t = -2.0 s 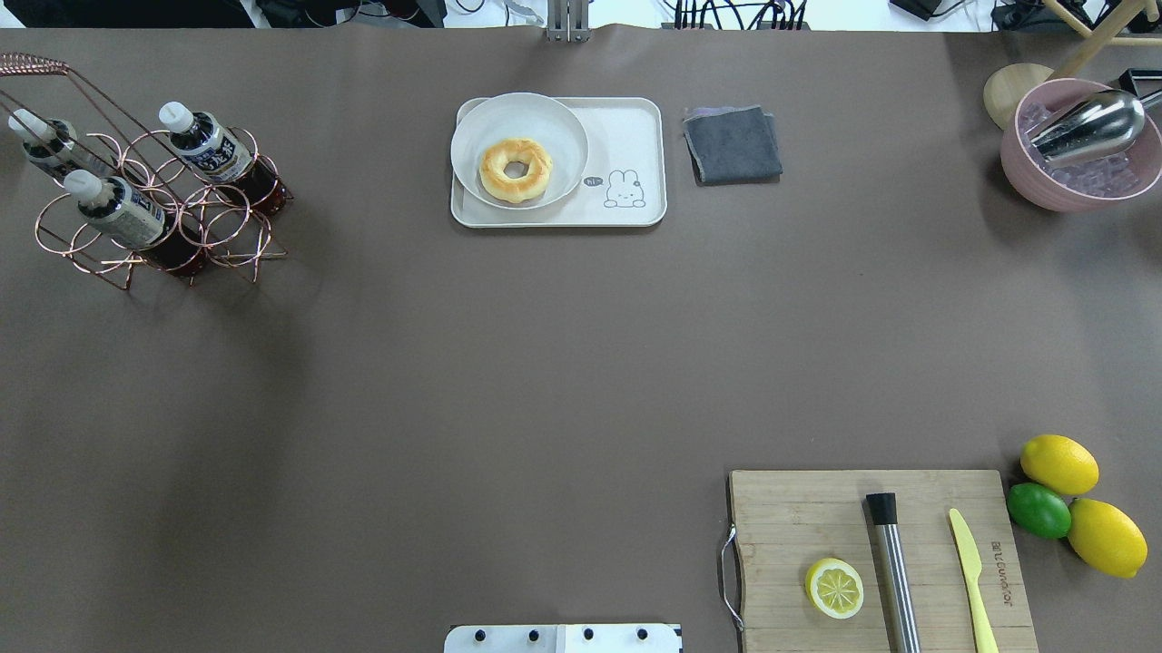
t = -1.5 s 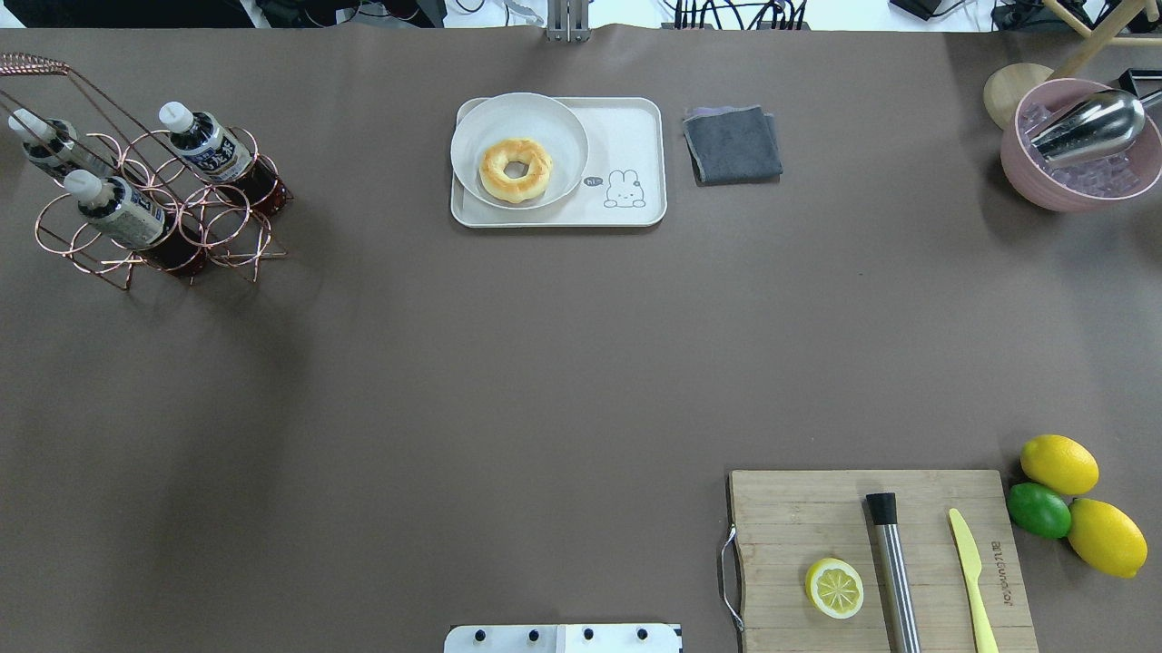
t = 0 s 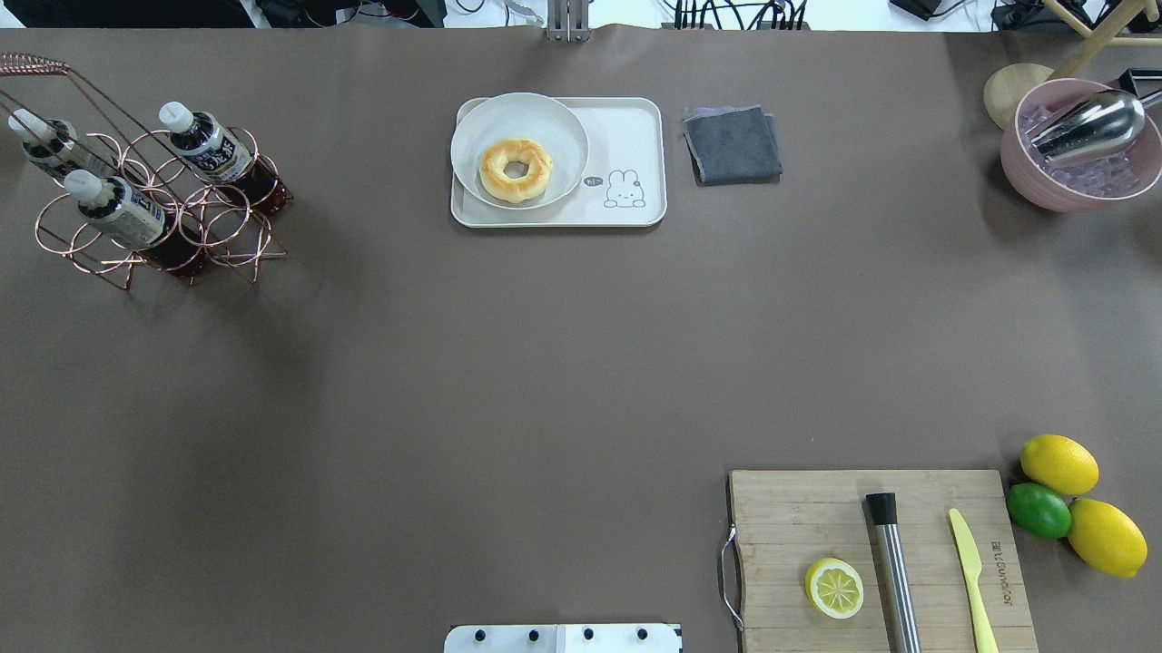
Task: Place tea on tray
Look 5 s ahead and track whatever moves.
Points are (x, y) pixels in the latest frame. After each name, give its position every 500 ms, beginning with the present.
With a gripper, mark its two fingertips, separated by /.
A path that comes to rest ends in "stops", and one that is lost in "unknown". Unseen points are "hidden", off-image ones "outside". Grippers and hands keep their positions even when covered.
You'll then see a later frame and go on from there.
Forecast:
tea bottle with white cap: (140, 223) (140, 223) (140, 223) (140, 223) (140, 223) (140, 223) (140, 223) (140, 223) (121, 220) (97, 201) (74, 176)
robot's left gripper: outside outside outside outside outside/(30, 203) (20, 186)/(107, 192) (49, 176)/(131, 183) (61, 182)/(131, 191) (69, 187)/(97, 190) (22, 163)/(49, 166) outside/(11, 129)

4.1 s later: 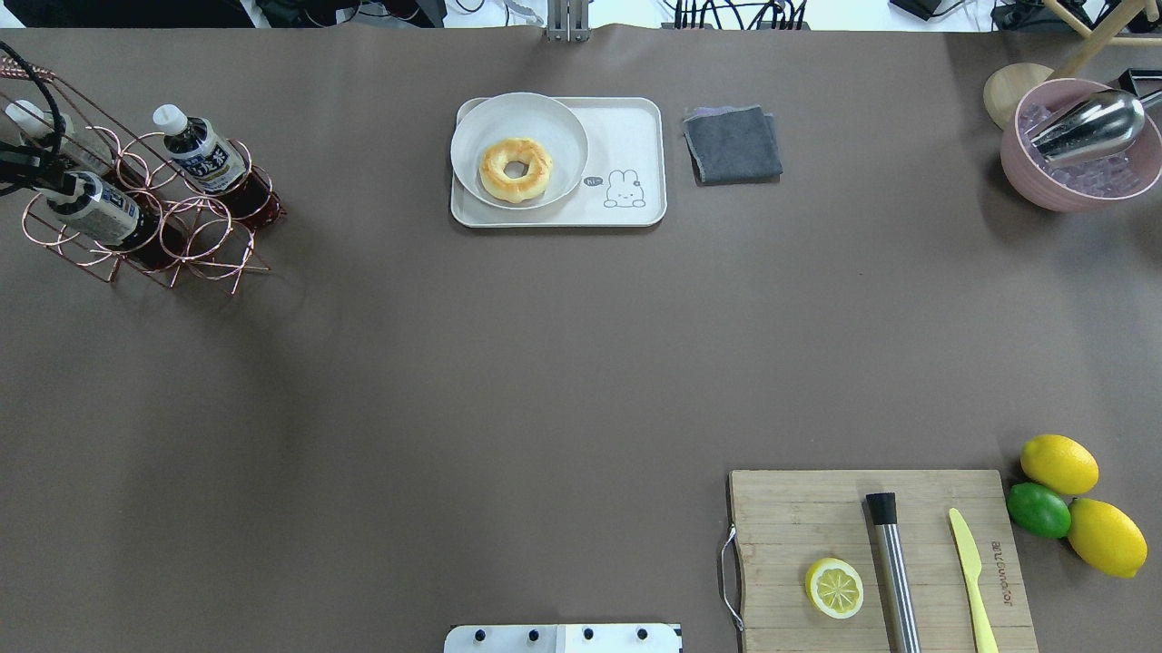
tea bottle with white cap: (114, 219) (91, 194) (67, 169) (57, 203) (49, 246) (183, 251) (318, 256) (445, 284) (530, 327) (550, 350) (550, 357)
robot's left gripper: (50, 183)/(77, 187) (12, 153)/(39, 156) outside outside outside (85, 249)/(120, 247) (260, 209)/(297, 206) (426, 243)/(461, 241) (513, 293)/(546, 291) (536, 326)/(567, 326) (536, 329)/(567, 329)

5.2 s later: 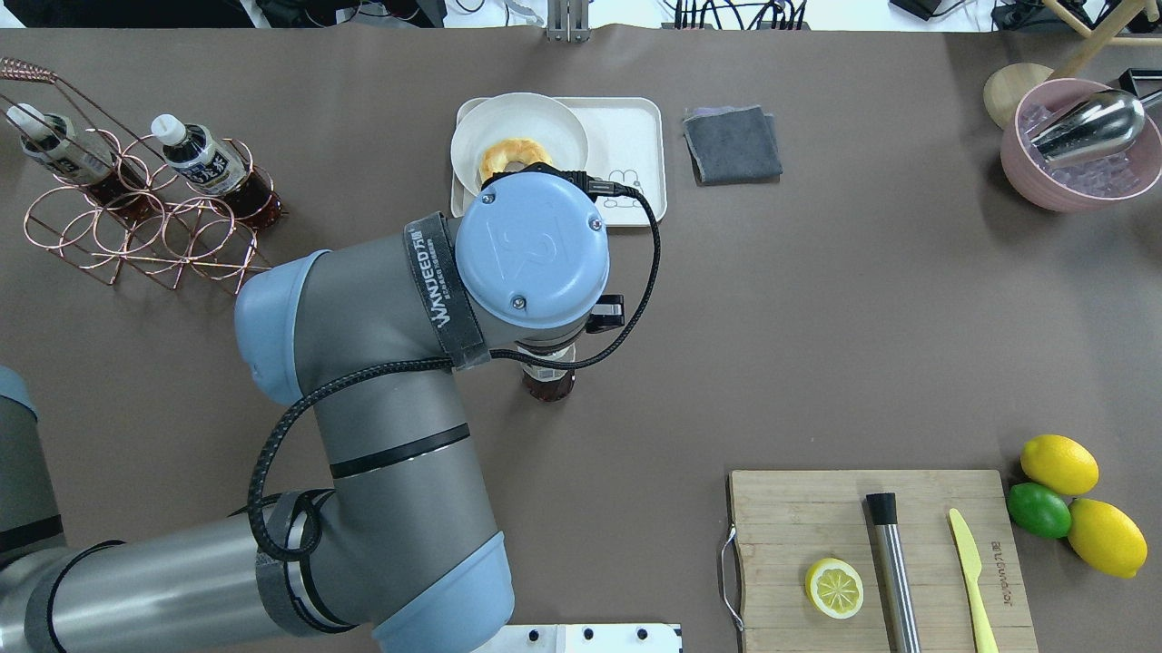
robot's left gripper: (534, 330)/(566, 329) (506, 319)/(588, 318) (457, 254)/(547, 260) (285, 209)/(375, 226) (137, 184)/(233, 195) outside/(63, 188) outside outside outside outside outside
robot's right gripper: outside outside outside outside (1080, 136)/(1158, 147) (923, 170)/(1005, 180) (775, 237)/(860, 250) (649, 277)/(742, 288) (543, 279)/(637, 296) (507, 309)/(595, 318) (499, 319)/(580, 326)

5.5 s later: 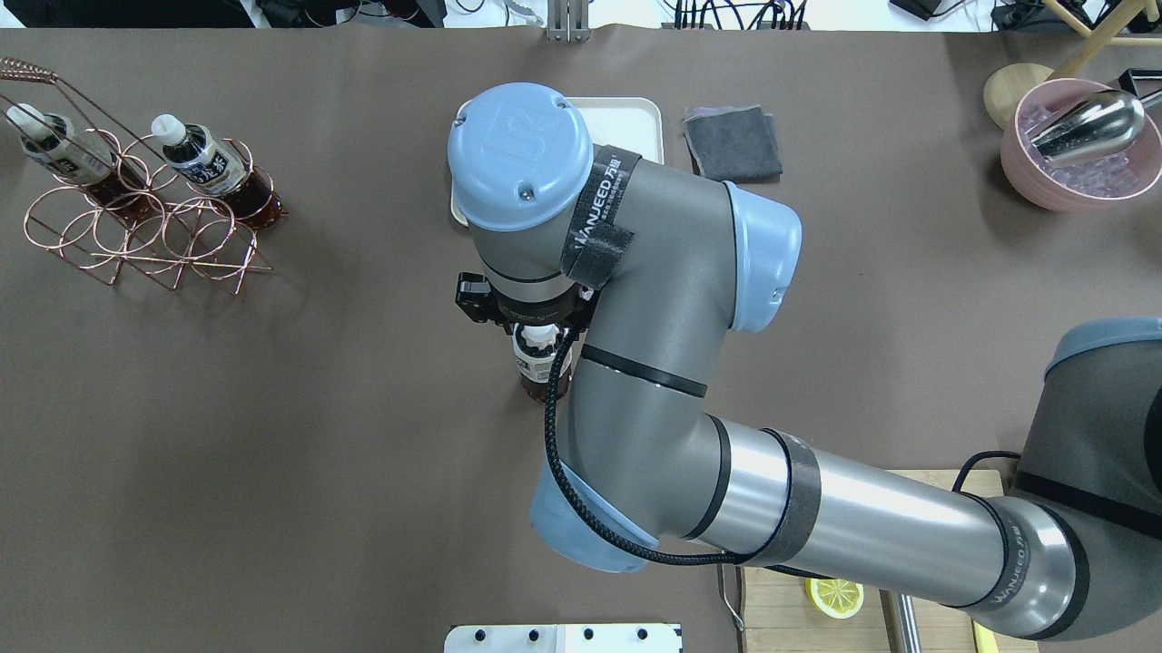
tea bottle with white cap: (543, 355) (546, 350) (580, 280) (616, 203) (662, 106) (657, 98) (650, 106) (636, 121) stops
robot's right gripper: (506, 331)/(570, 336) (524, 334)/(555, 335) (540, 280)/(571, 283) (622, 149)/(653, 152) (650, 56)/(679, 59) (643, 58)/(670, 61) (626, 80)/(652, 82) (620, 82)/(650, 84) (601, 62)/(674, 67) (638, 55)/(724, 64) (823, 140)/(910, 135)

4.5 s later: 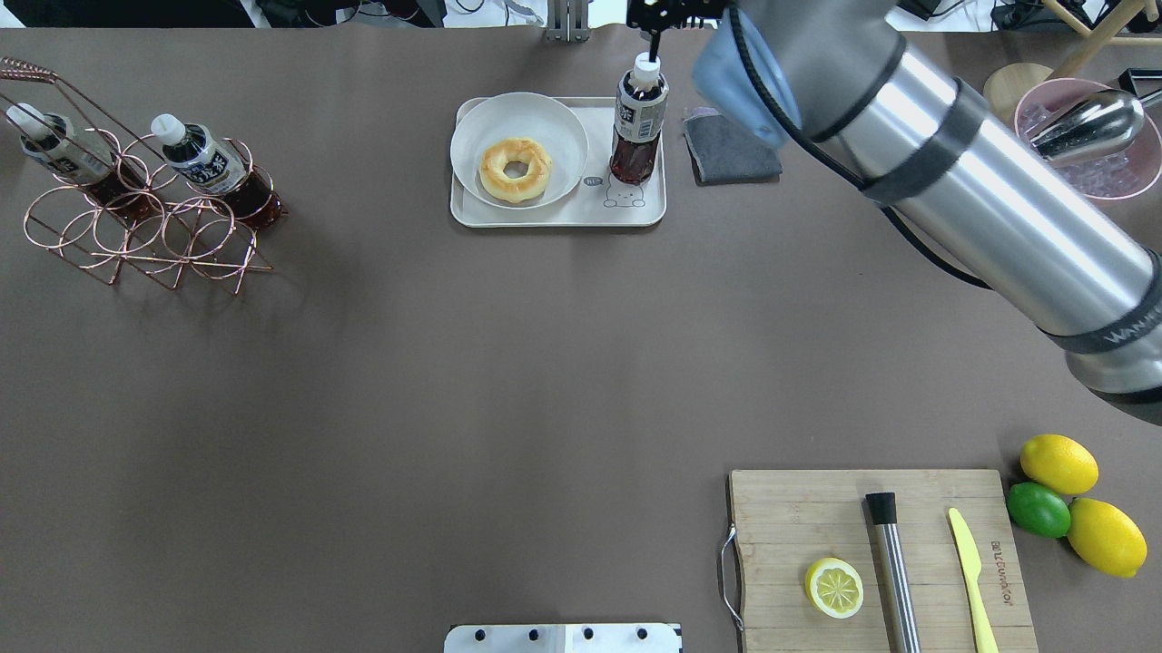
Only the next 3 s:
robot's right gripper: (648, 60)/(735, 69) (842, 145)/(928, 138) (1131, 169)/outside outside outside outside outside

